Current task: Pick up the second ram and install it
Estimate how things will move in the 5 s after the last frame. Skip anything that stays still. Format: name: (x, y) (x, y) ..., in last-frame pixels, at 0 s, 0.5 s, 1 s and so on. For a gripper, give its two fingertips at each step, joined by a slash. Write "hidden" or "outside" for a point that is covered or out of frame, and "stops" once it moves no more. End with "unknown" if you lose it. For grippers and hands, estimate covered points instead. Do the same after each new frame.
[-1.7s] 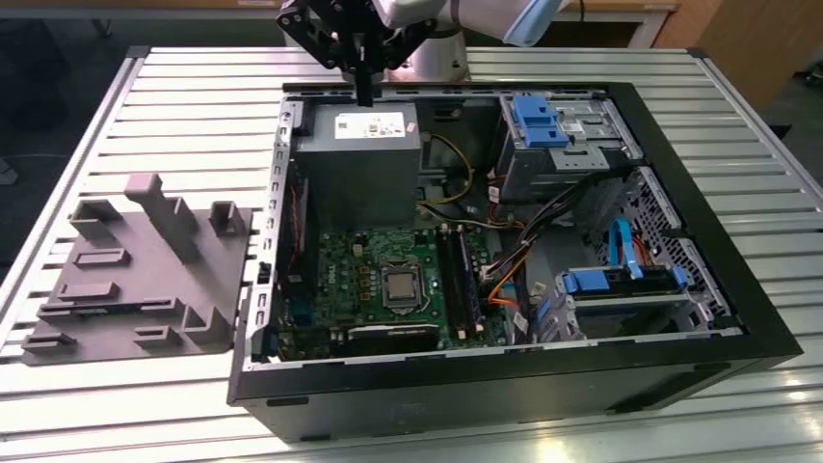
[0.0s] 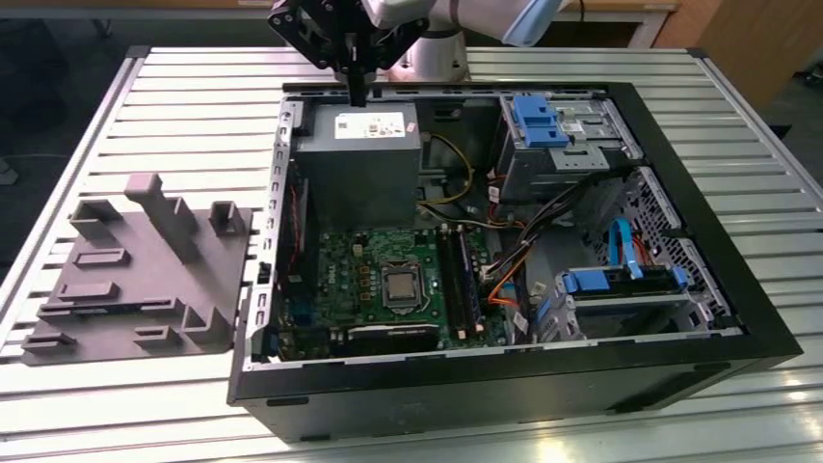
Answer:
gripper: (360, 98)/(359, 98) (355, 98)/(355, 98) (352, 99)/(351, 99) (348, 99)/(347, 99) (344, 99)/(343, 99) (340, 99)/(339, 99) (336, 99)/(335, 99) (333, 100)/(332, 100) (331, 100)/(330, 100) stops

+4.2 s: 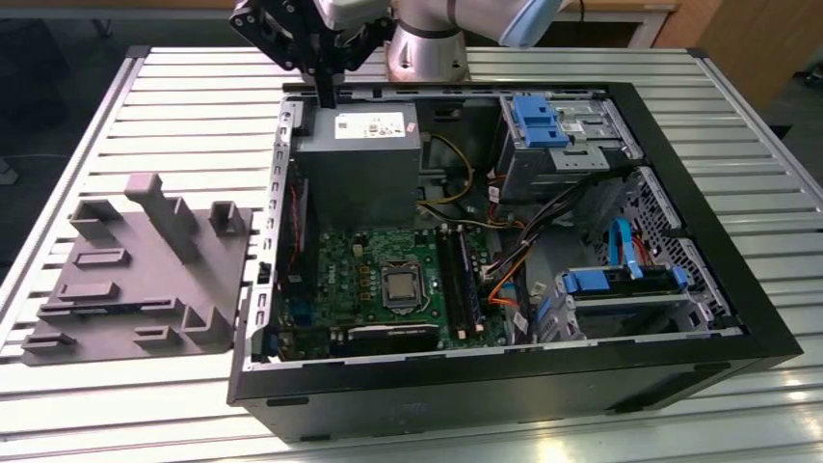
gripper: (330, 100)/(329, 100) (327, 100)/(326, 100) (325, 100)/(324, 100) (323, 100)/(322, 100) (320, 100)/(319, 100) (318, 100)/(318, 100) (316, 100)/(315, 100) (314, 100)/(313, 100) (312, 101)/(312, 101) stops

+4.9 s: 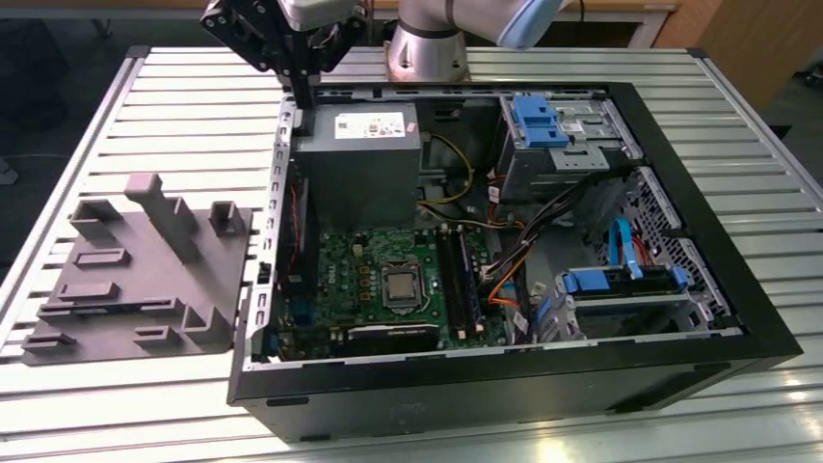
gripper: (307, 101)/(307, 101) (303, 101)/(303, 101) (297, 102)/(296, 102) (292, 102)/(291, 102) (286, 103)/(285, 103) (280, 104)/(280, 104) (275, 104)/(275, 104) (270, 105)/(269, 105) (264, 105)/(264, 105) (260, 105)/(259, 105) (255, 106)/(254, 106)

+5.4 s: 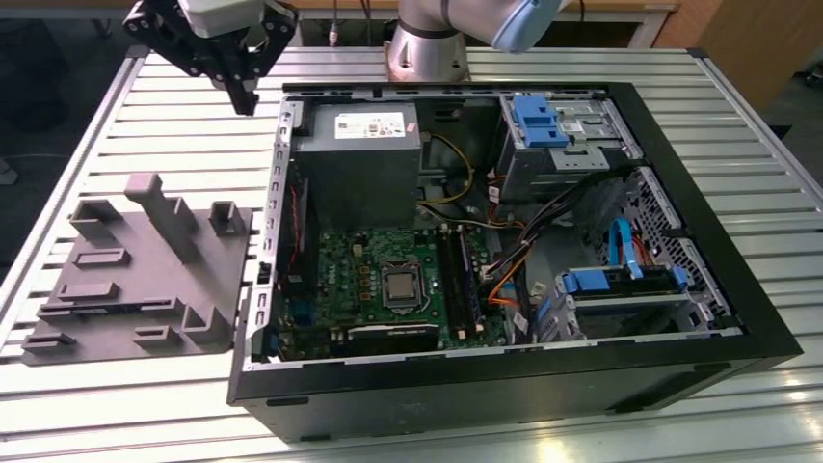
gripper: (248, 106)/(247, 106) (240, 107)/(239, 106) (233, 107)/(232, 107) (228, 107)/(227, 107) (224, 108)/(223, 108) (221, 108)/(220, 108) (219, 109)/(218, 109) (216, 110)/(215, 110) (213, 111)/(213, 111) stops

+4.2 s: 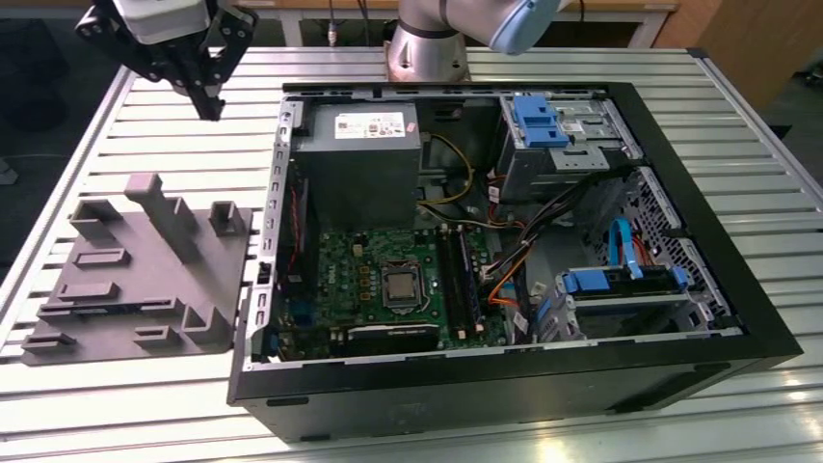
gripper: (213, 111)/(212, 111) (211, 113)/(210, 113) (209, 114)/(208, 114) (206, 115)/(205, 115) (203, 117)/(202, 117) (200, 117)/(200, 117) (199, 118)/(198, 118) (197, 118)/(196, 118) (195, 119)/(195, 119) stops

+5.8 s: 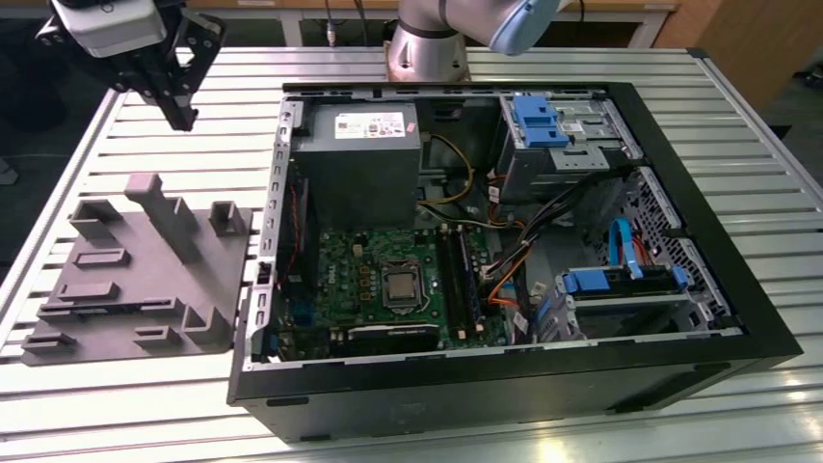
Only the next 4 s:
gripper: (185, 121)/(184, 121) (181, 122)/(181, 122) (177, 123)/(177, 123) (173, 125)/(172, 125) (169, 127)/(168, 127) (165, 129)/(164, 129) (162, 130)/(161, 130) stops

